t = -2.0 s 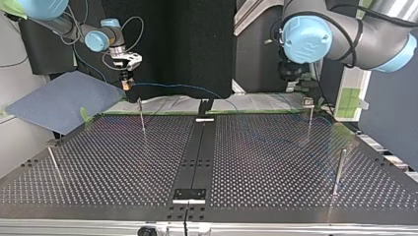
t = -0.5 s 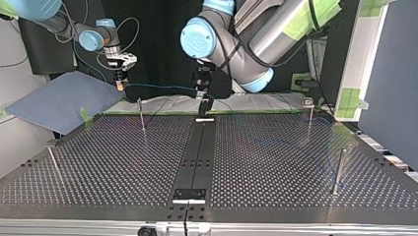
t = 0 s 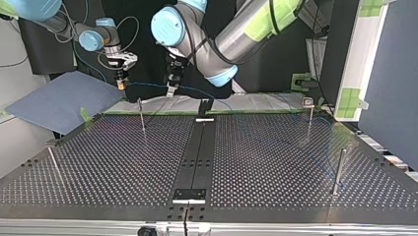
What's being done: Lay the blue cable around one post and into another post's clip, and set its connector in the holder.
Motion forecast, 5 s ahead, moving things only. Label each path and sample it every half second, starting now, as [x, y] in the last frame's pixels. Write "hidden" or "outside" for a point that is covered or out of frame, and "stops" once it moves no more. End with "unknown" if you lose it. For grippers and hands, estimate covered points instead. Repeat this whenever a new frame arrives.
robot's left gripper: [170, 91] [165, 68] [180, 76] [181, 78] [184, 77] [189, 72] [182, 72] [184, 79] [189, 86] [190, 92] [192, 94]

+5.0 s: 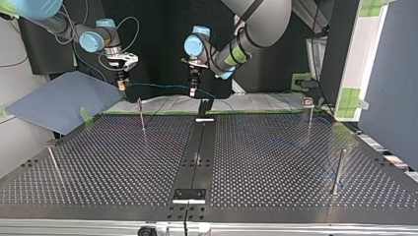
blue cable: [247, 131] [247, 131] [247, 131] [247, 131] [246, 131] [245, 131] [245, 131] [245, 131] [244, 131] [239, 131] [234, 132]
robot's left gripper: [192, 94] [192, 93] [192, 93] [190, 93] [186, 92] [187, 91] [186, 90] [186, 91] [185, 90] [177, 91] [171, 91]
robot's right gripper: [125, 86] [124, 86] [124, 86] [124, 86] [122, 86] [122, 86] [121, 86] [121, 86] [121, 86] [110, 88] [101, 88]

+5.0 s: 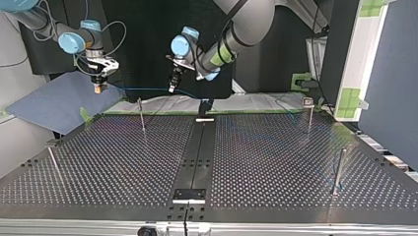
robot's left gripper: [171, 91] [171, 95] [170, 96] [170, 95] [170, 96] [167, 96] [168, 95] [167, 101] stops

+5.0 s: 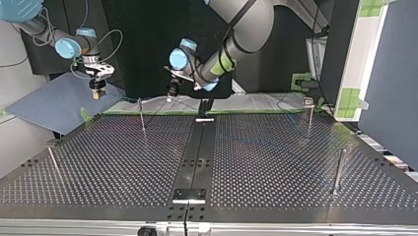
robot's left gripper: [168, 100] [169, 103] [170, 103] [170, 105] [168, 107] [168, 108] [169, 107] [170, 104] [167, 101] [163, 82] [155, 83]

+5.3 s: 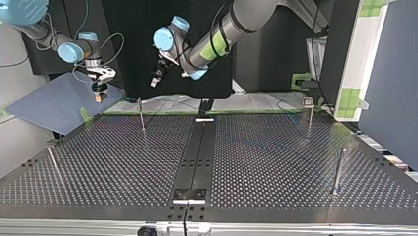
robot's left gripper: [155, 82] [157, 83] [162, 84] [163, 85] [164, 84] [165, 85] [169, 90] [172, 93] [188, 92] [199, 90] [211, 87]

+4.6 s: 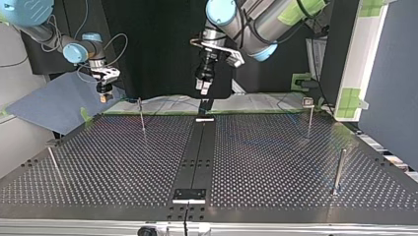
blue cable: [234, 140] [234, 140] [234, 140] [234, 140] [233, 140] [233, 140] [229, 139] [224, 138] stops
robot's left gripper: [201, 90] [213, 85] [219, 76] [227, 61] [235, 50] [234, 52] stops
robot's right gripper: [107, 98] [107, 98] [108, 98] [108, 98] [108, 98] [108, 98] [98, 95] [84, 98] [95, 110] [102, 116] [83, 122]

